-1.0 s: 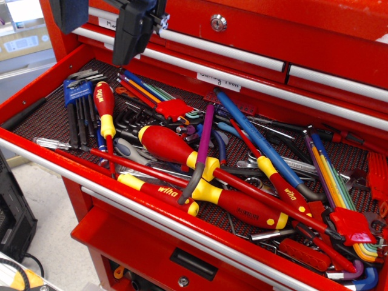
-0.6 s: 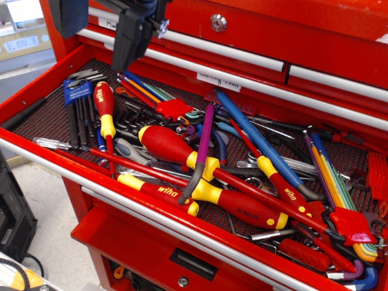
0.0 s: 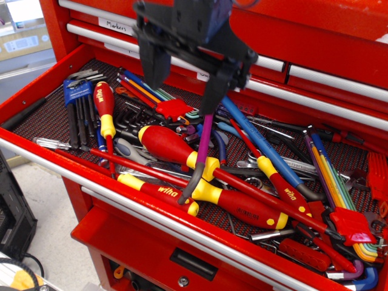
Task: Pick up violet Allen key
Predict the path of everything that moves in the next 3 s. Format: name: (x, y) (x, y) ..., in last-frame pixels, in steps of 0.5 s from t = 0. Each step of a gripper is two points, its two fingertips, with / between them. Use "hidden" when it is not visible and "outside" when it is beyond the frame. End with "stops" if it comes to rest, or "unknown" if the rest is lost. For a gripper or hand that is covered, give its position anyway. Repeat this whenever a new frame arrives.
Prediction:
violet Allen key: (201, 155) (201, 155) (201, 155) (201, 155) (198, 154) (179, 101) (159, 28)
black robot gripper: (154, 89)/(207, 114) (163, 126)/(214, 146) (172, 164)/(221, 178) (173, 171)/(212, 180) (181, 182)/(199, 187) (154, 124)/(173, 132) (126, 53)/(145, 63)

